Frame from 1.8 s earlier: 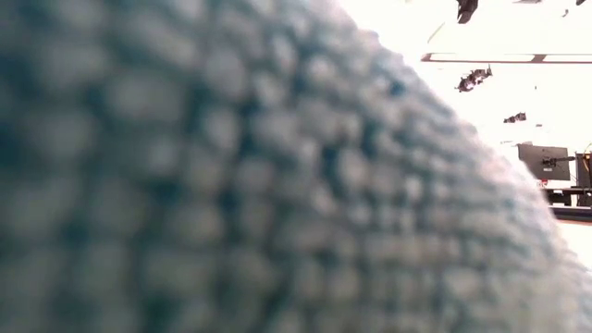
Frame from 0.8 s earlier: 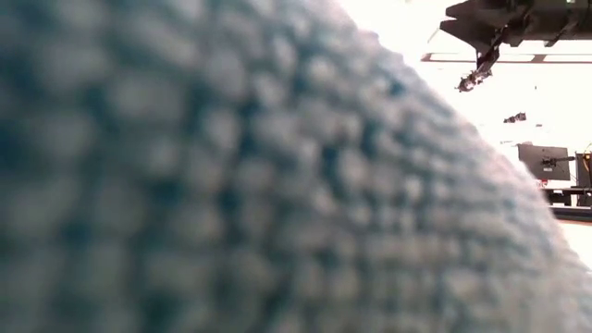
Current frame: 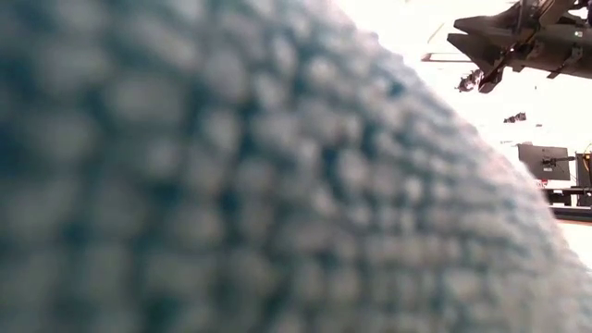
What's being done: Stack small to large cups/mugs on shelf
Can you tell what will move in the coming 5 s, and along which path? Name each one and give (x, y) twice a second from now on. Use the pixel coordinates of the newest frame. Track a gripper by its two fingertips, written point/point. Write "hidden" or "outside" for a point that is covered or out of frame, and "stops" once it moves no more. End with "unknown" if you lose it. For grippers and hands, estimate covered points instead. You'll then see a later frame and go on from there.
robot's left gripper: (177, 55)/(178, 41) (183, 43)/(184, 28) outside outside outside (205, 2)/outside (187, 4)/outside outside outside outside outside

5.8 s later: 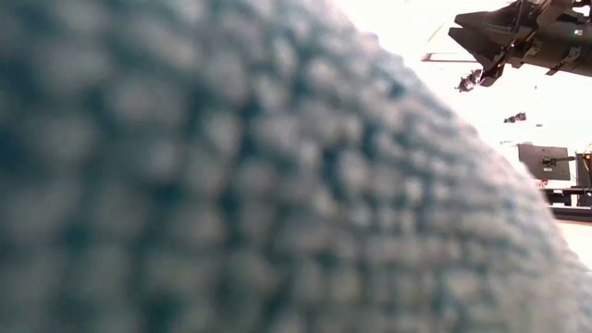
robot's left gripper: (148, 33)/(139, 20) (153, 41)/(144, 30) (151, 51)/(141, 39) (138, 44)/(124, 36) (153, 70)/(142, 63) (149, 59)/(138, 52) stops
robot's right gripper: (454, 23)/(448, 33) (458, 6)/(452, 18) (449, 22)/(444, 32) (451, 13)/(446, 24) (453, 3)/(448, 16) (453, 3)/(448, 16) (455, 1)/(448, 14) (455, 1)/(448, 14) (449, 21)/(444, 30) (446, 42)/(440, 51) (456, 42)/(449, 51)

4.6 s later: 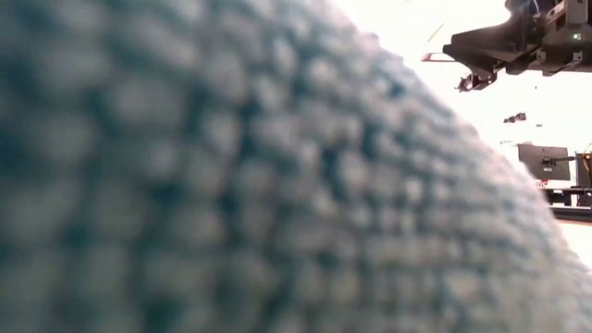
robot's right gripper: (450, 42)/(443, 50) (462, 38)/(454, 47) (474, 39)/(465, 48) (474, 38)/(465, 47) (472, 52)/(463, 61) (472, 63)/(463, 71) stops

